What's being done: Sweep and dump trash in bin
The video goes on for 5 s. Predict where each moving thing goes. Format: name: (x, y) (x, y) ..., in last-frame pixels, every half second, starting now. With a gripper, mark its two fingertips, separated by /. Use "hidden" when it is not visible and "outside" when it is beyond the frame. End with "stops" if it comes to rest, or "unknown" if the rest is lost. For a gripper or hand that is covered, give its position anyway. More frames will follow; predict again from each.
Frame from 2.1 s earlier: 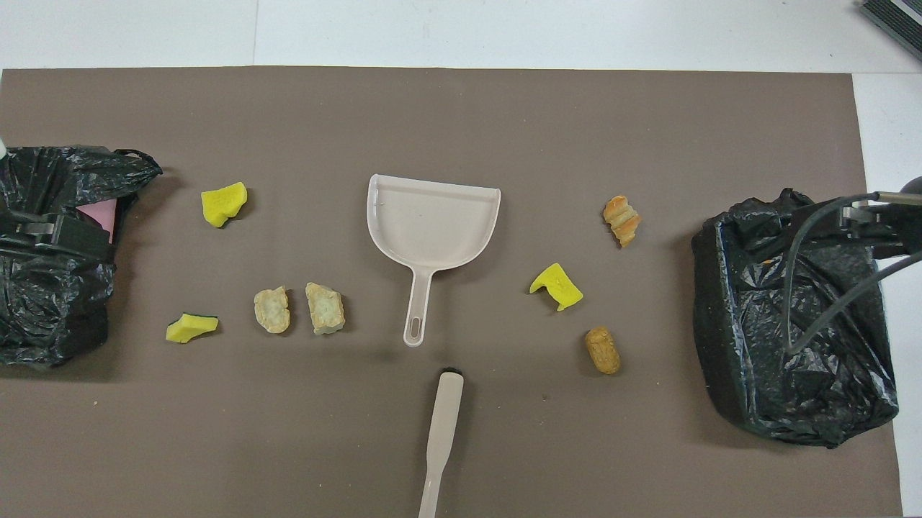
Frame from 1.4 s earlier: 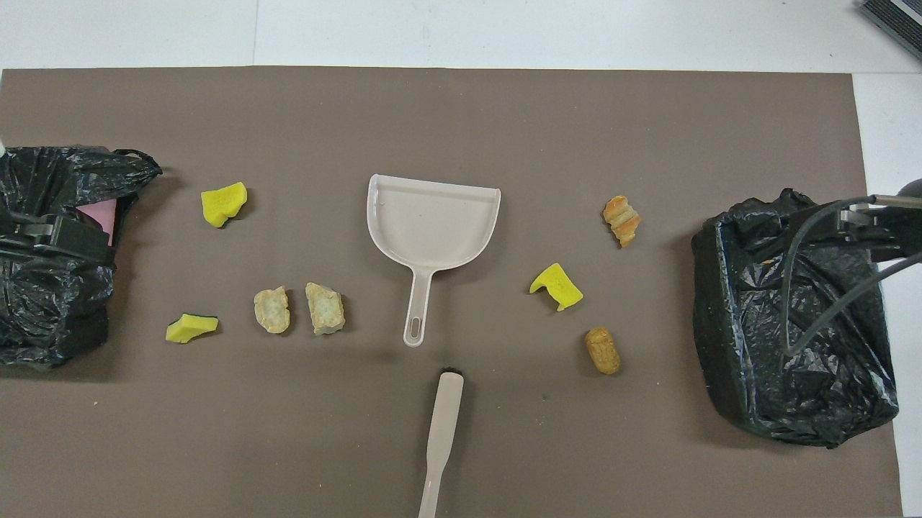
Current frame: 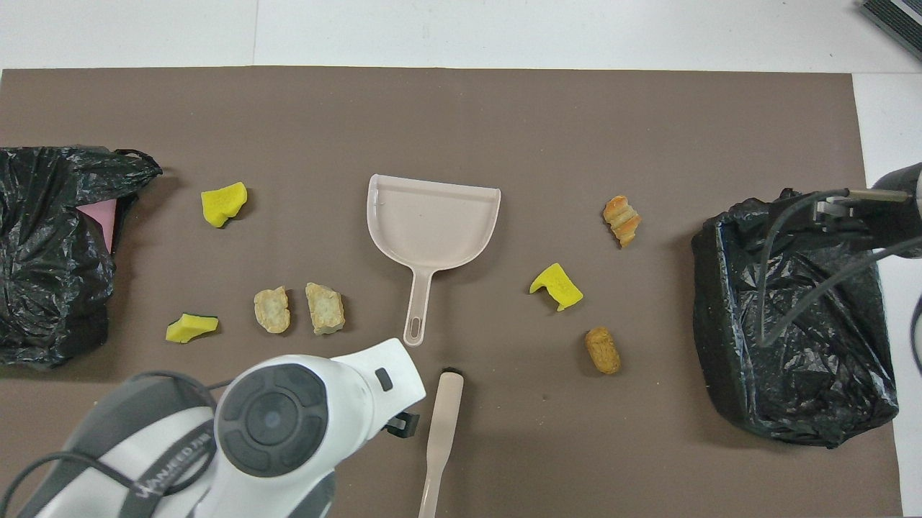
beige dustpan: (432, 239) (432, 239) (432, 239) (432, 239) (432, 239) (431, 239) (422, 236) (439, 211) (473, 192) (501, 214) (518, 243)
beige hand brush: (441, 453) (441, 453) (441, 453) (441, 453) (441, 453) hidden hidden hidden (367, 396) (291, 356) (187, 349)
robot's left gripper: (396, 413)/(334, 393) (448, 463)/(394, 443) (464, 501)/(413, 478) (447, 498)/(424, 488) (423, 485)/(408, 480) (420, 482)/(406, 478) (416, 476)/(401, 472) (405, 466)/(391, 463) (376, 428)/(361, 426) (309, 377)/(293, 380) (207, 373)/(189, 378)
robot's right gripper: (848, 239)/(767, 228) (684, 225)/(613, 210) (553, 244)/(492, 230) (483, 278)/(427, 269) (457, 290)/(404, 283) (445, 290)/(405, 285) (419, 294)/(402, 292) (449, 269)/(430, 271) (542, 234)/(525, 244) (576, 240)/(567, 258) (590, 238)/(589, 257)

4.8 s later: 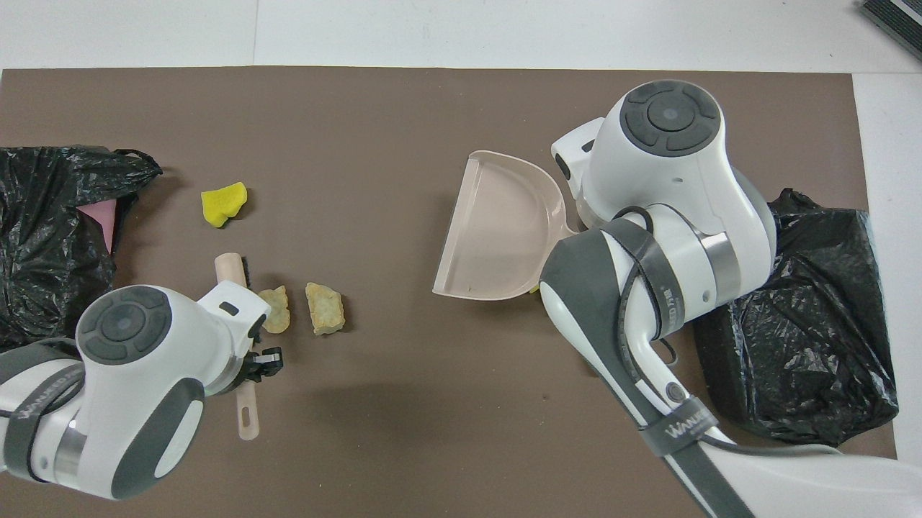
beige dustpan: (517, 230) (520, 259) (516, 266) (516, 266) (491, 277) (470, 285) stops
beige hand brush: (239, 345) (127, 354) (146, 378) (236, 363) (245, 326) (237, 282) (184, 218) (187, 236) (206, 277) (256, 311) (336, 327)
yellow sponge chunk: (223, 203) (223, 203) (223, 203) (223, 203) (223, 203) (223, 203) (223, 203) (236, 218) (253, 237) (288, 256) (354, 266)
yellow sponge wedge with green edge: hidden (190, 328) (190, 328) (253, 286) (281, 264) (301, 247) (300, 246) (300, 246) (300, 246) (315, 246) (371, 247)
small croissant piece: (272, 309) (272, 309) (272, 309) (275, 309) (298, 305) (317, 301) (317, 301) (317, 301) (317, 301) (317, 301) (367, 303)
small croissant piece: (326, 308) (326, 308) (326, 308) (326, 308) (337, 307) (346, 307) (346, 307) (346, 307) (346, 307) (346, 307) (390, 307)
robot's left gripper: (257, 373)/(240, 377) (155, 380)/(137, 387) (167, 403)/(150, 410) (256, 388)/(241, 392) (293, 372)/(278, 374) (250, 313)/(235, 315) (185, 246)/(170, 244) (186, 251)/(172, 247) (199, 303)/(185, 299) (260, 346)/(246, 346) (356, 353)/(342, 356)
robot's right gripper: (591, 236)/(587, 255) (591, 242)/(592, 261) (586, 245)/(587, 264) (586, 245)/(587, 264) (544, 258)/(546, 276) (526, 266)/(527, 283) stops

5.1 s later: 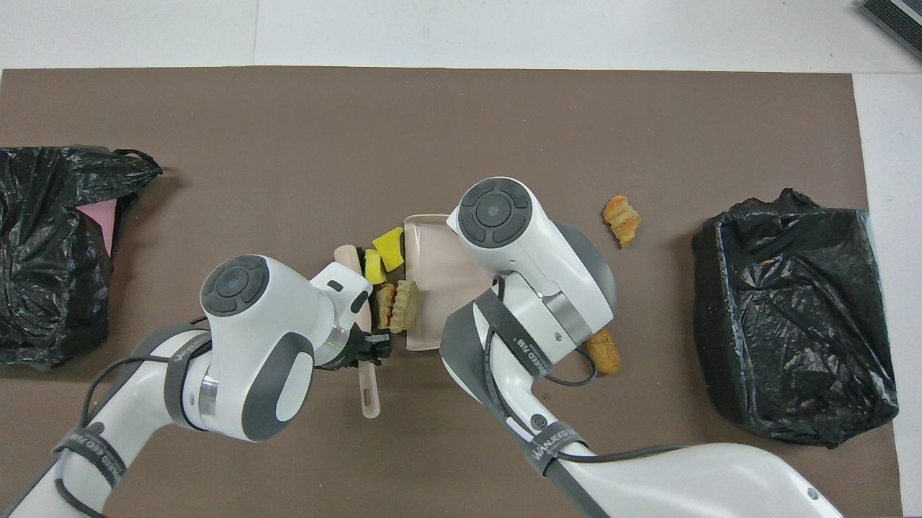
beige dustpan: (468, 282) (468, 282) (472, 278) (477, 273) (478, 271) (482, 268) (489, 259) (493, 250) (506, 239) (548, 220) (621, 209)
beige hand brush: (359, 329) (400, 325) (396, 323) (373, 329) (378, 336) (402, 340) (404, 340) (381, 334) (394, 347) (411, 380) (421, 427)
yellow sponge chunk: (373, 268) (418, 260) (422, 258) (410, 258) (418, 258) (438, 258) (444, 252) (422, 240) (433, 230) (473, 212) (554, 202)
yellow sponge wedge with green edge: (389, 248) (420, 237) (437, 229) (441, 224) (444, 224) (454, 224) (465, 215) (473, 205) (487, 194) (527, 173) (597, 162)
small croissant piece: (385, 304) (442, 293) (471, 285) (474, 281) (475, 280) (479, 277) (489, 269) (493, 264) (508, 257) (554, 240) (625, 230)
small croissant piece: (405, 307) (433, 303) (443, 300) (443, 298) (445, 297) (449, 295) (456, 287) (460, 277) (475, 268) (522, 250) (599, 243)
robot's left gripper: (378, 357)/(364, 360) (439, 360)/(424, 363) (416, 350)/(401, 353) (391, 358)/(377, 362) (391, 357)/(376, 360) (422, 373)/(407, 372) (414, 366)/(399, 366) (396, 362)/(382, 363) (409, 372)/(395, 374) (428, 411)/(413, 413) (434, 456)/(419, 458)
robot's right gripper: (523, 263)/(524, 281) (523, 264)/(524, 281) (525, 261)/(526, 279) (530, 256)/(531, 274) (530, 256)/(530, 274) (533, 254)/(533, 272) (545, 246)/(545, 264) (554, 240)/(553, 258) (566, 233)/(565, 251) (618, 209)/(619, 228) (684, 195)/(687, 214)

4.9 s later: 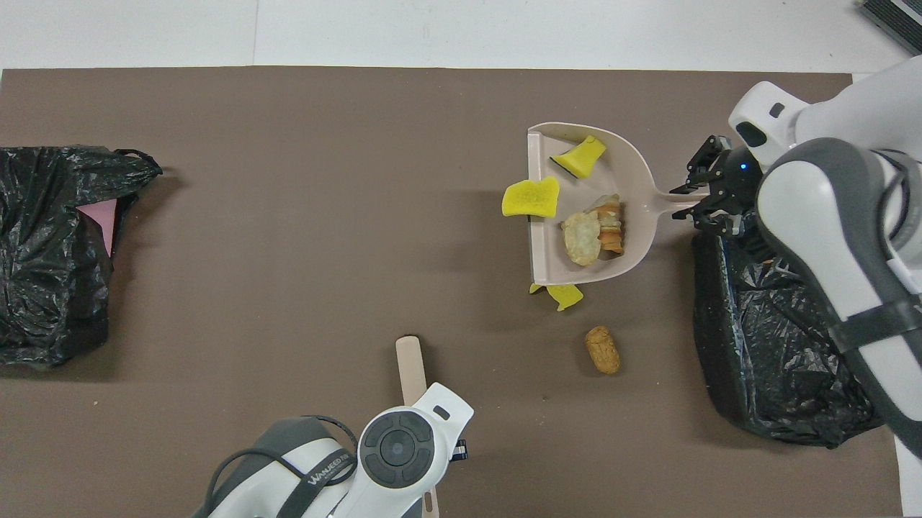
beige dustpan: (604, 204) (706, 234) (802, 288) (859, 312) (863, 315) (849, 320) (842, 340) (836, 353) (855, 359) (880, 362) (875, 371)
yellow sponge chunk: (530, 197) (669, 223) (769, 274) (829, 299) (832, 300) (815, 303) (778, 319) (769, 326) stops
yellow sponge wedge with green edge: (579, 157) (682, 187) (781, 241) (842, 267) (850, 270) (838, 273) (813, 291) (817, 315) hidden hidden hidden
small croissant piece: (608, 226) (708, 249) (812, 296) (876, 315) (882, 315) (868, 320) (829, 345) (800, 367) hidden hidden hidden
small croissant piece: (581, 237) (690, 270) (795, 320) (857, 341) (858, 343) (837, 348) (787, 373) (766, 398) (765, 403) hidden hidden
robot's left gripper: (434, 454)/(419, 457) (436, 411)/(392, 421) (398, 324)/(343, 338) (296, 262)/(238, 270) (184, 251)/(121, 253) (132, 248)/(61, 248) (115, 250)/(40, 250) (100, 246)/(22, 246) stops
robot's right gripper: (672, 194)/(674, 213) (759, 216)/(763, 236) (867, 261)/(875, 280) outside outside outside outside outside outside outside outside

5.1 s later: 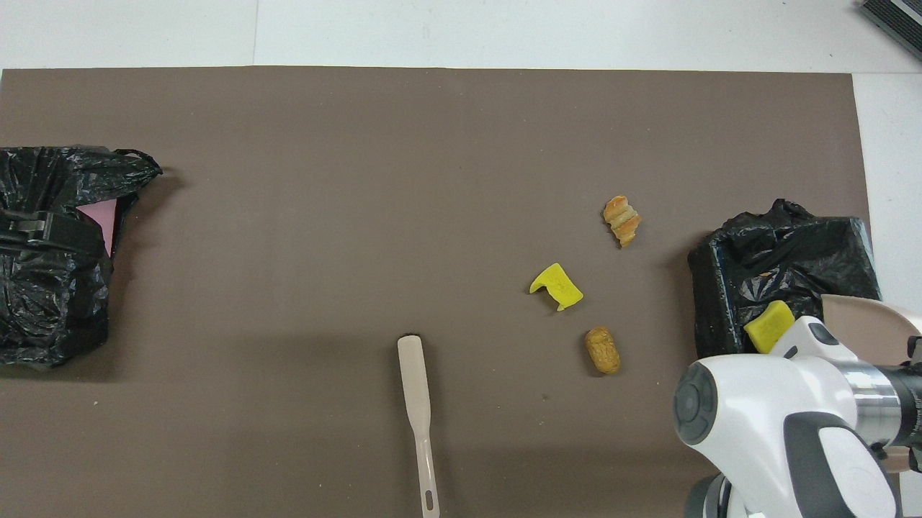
beige dustpan: (873, 374) (872, 328) (806, 242) (708, 170) (590, 160) (504, 170) (449, 188) (422, 206) (420, 210) stops
robot's right gripper: outside outside outside (799, 193)/(782, 212) (642, 201)/(621, 210) (529, 219)/(509, 221) (451, 241)/(433, 241) (430, 254)/(411, 254) (422, 257)/(404, 257) (428, 255)/(393, 254) (435, 340)/(373, 345)

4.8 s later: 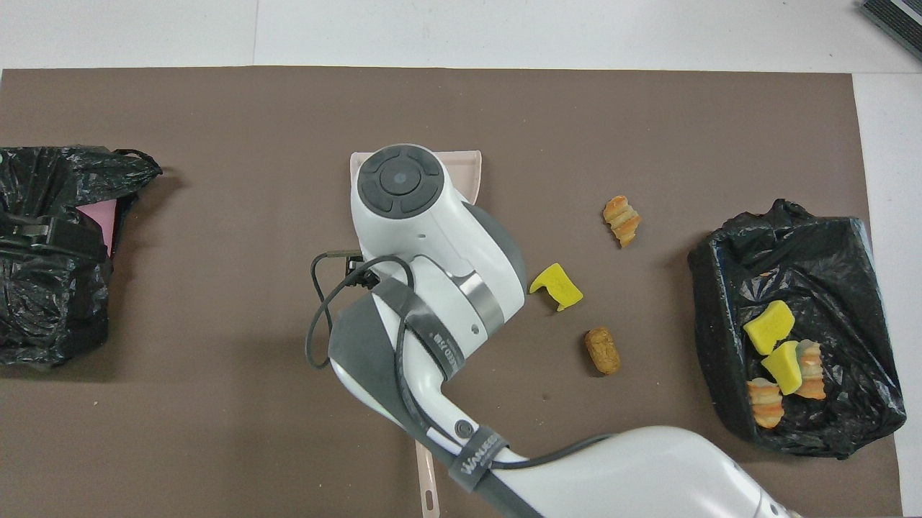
beige dustpan: (416, 213) (416, 213) (416, 213) (416, 213) (416, 213) (421, 210) (420, 201) (388, 189) (355, 200) (344, 229) (356, 258)
beige hand brush: (419, 423) (419, 423) (419, 423) (419, 423) (426, 423) (466, 423) (561, 421) (619, 421) (621, 414) (599, 382) (573, 344)
L-shaped yellow sponge piece: (556, 286) (556, 286) (556, 286) (556, 286) (556, 286) (556, 286) (556, 286) (556, 286) (556, 286) (551, 278) (538, 263)
brown nugget: (602, 350) (602, 350) (602, 350) (602, 350) (602, 350) (602, 350) (602, 350) (602, 350) (602, 350) (586, 331) (557, 305)
robot's left gripper: (97, 253)/(20, 251) (169, 251)/(97, 243) (275, 258)/(212, 243) (382, 259)/(326, 246) (432, 269)/(379, 259) (432, 275)/(399, 270) (415, 266)/(397, 263) (369, 246)/(351, 240) (303, 253)/(286, 243) (265, 277)/(255, 259) (276, 280)/(272, 261)
robot's right gripper: (433, 282)/(374, 282) (437, 416)/(376, 427) (454, 468)/(399, 481) (447, 475)/(405, 485) (435, 477)/(420, 480) (467, 486)/(451, 486) (556, 493)/(538, 487) (606, 479)/(589, 470) (609, 475)/(593, 466) (577, 435)/(563, 427) (555, 380)/(540, 375)

